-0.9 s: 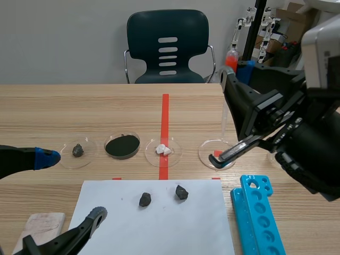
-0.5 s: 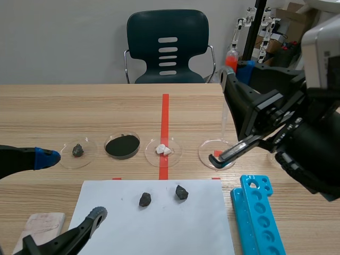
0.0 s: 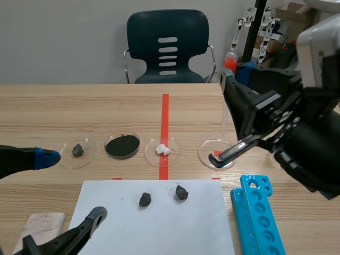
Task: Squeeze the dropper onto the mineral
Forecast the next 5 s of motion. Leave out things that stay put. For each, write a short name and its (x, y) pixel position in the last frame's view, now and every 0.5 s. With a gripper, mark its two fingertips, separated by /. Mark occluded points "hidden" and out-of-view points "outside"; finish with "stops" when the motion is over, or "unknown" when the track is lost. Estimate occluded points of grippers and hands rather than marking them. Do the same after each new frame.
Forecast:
plastic dropper with red liquid: (227, 92) (212, 72) (199, 85) (184, 86) (167, 89) (157, 107) (158, 111) (157, 109) (157, 107) (157, 105) (156, 103)
robot's right gripper: (226, 72)/(232, 69) (208, 51)/(214, 48) (194, 69)/(199, 67) (180, 72)/(184, 70) (160, 69)/(164, 67) (150, 93)/(154, 91) (151, 95)/(155, 93) (150, 92)/(153, 89) (150, 89)/(153, 87) (150, 85)/(154, 82) (150, 83)/(154, 81)

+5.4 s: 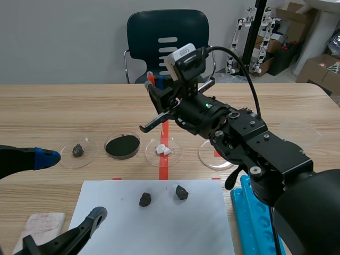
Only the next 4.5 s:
plastic dropper with red liquid: (156, 101) (156, 100) (156, 101) (156, 103) (156, 103) (157, 105) (159, 108) (160, 112) stops
robot's right gripper: (150, 83)/(154, 81) (151, 82)/(154, 80) (152, 83)/(154, 82) (152, 84)/(154, 84) (152, 84)/(154, 84) (153, 89)/(154, 89) (156, 93)/(157, 92) stops

